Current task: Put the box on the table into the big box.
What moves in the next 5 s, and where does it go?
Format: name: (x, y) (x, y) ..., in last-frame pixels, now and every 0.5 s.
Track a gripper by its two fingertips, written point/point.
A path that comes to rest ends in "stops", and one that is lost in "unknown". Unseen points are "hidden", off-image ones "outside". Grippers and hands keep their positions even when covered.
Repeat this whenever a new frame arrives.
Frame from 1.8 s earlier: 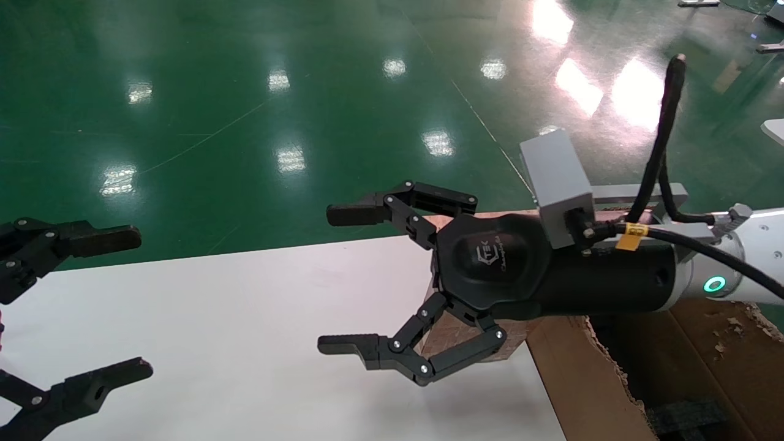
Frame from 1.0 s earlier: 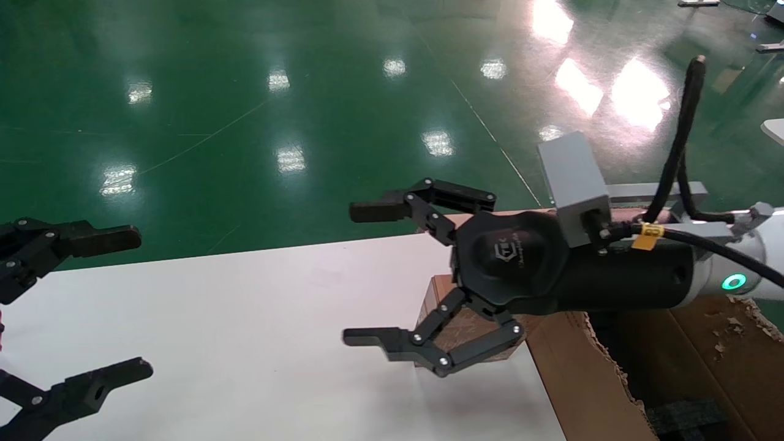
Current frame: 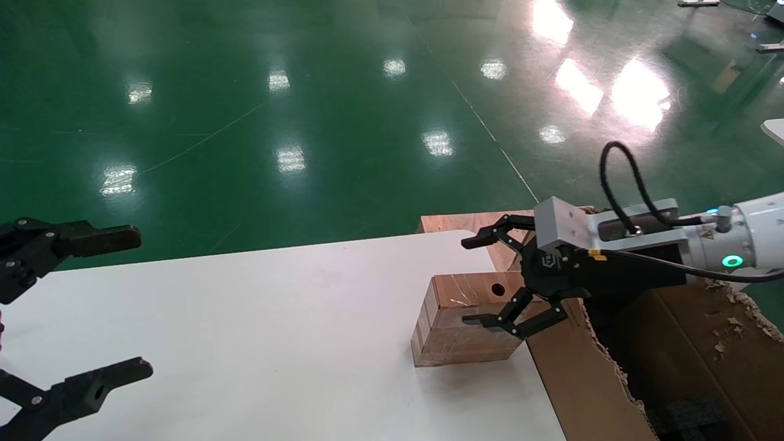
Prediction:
small brown cardboard box: (472, 318) (472, 318) (472, 318) (472, 318) (472, 318) (524, 257) (588, 181) (697, 180) (735, 250) (727, 279) (724, 300)
robot's left gripper: (63, 363)/(58, 246) (63, 363)/(58, 246) (63, 363)/(58, 246) (63, 362)/(58, 246) (71, 353)/(66, 250) (86, 326)/(82, 266) (92, 303)/(90, 284) (92, 296)/(92, 290) stops
robot's right gripper: (461, 316)/(459, 256) (477, 319)/(474, 264) (483, 325)/(479, 272) (485, 325)/(481, 272) (482, 322)/(479, 275) (473, 310)/(471, 280) (504, 196)/(509, 174) (730, 154)/(750, 133) (779, 217)/outside (753, 239)/(776, 233) (761, 270)/(783, 266)

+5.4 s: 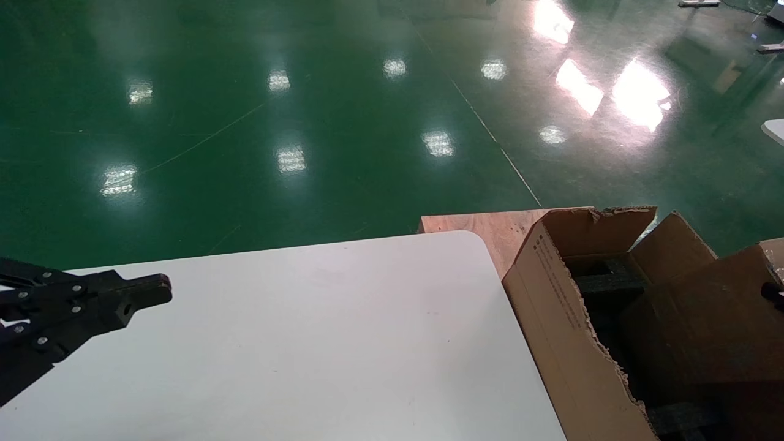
small brown cardboard box: (723, 316) (716, 317) (711, 319) (706, 326) (699, 337) (694, 347) (683, 341) (663, 354) (654, 365) stops
robot's left gripper: (92, 296)/(92, 290) (92, 296)/(92, 290) (92, 296)/(92, 290) (92, 296)/(92, 290) (92, 296)/(92, 290) (92, 296)/(92, 290) (92, 298)/(91, 288) (90, 315)/(86, 274) (77, 343)/(72, 255) (65, 360)/(60, 247) (62, 362)/(58, 245)
robot's right gripper: (769, 288)/outside (752, 291)/(773, 288) (738, 292)/(758, 289) (723, 300)/(742, 297) (702, 318)/(720, 315) (693, 324)/(710, 321) (691, 325)/(710, 321) (688, 327)/(716, 321) (666, 305)/(704, 292) (596, 244)/(634, 215) (555, 228)/(589, 189)

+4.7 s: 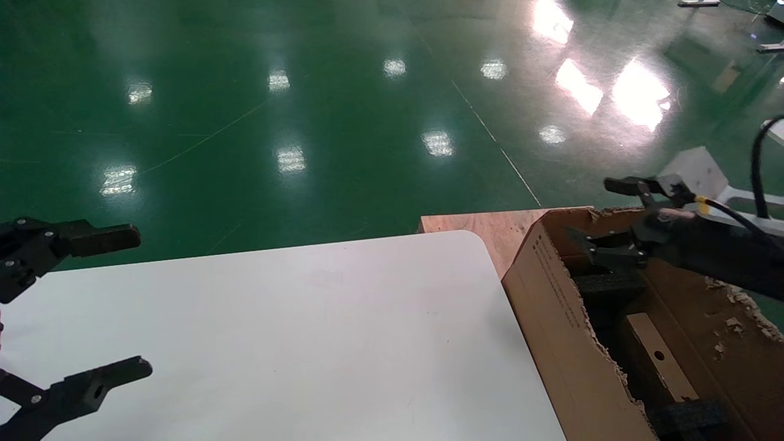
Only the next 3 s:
robot's right gripper: (569, 232)/(605, 197) (552, 225)/(585, 184) (502, 213)/(526, 162) (416, 236)/(430, 171) (339, 286)/(346, 202) (318, 333)/(323, 230) (322, 340)/(327, 235)

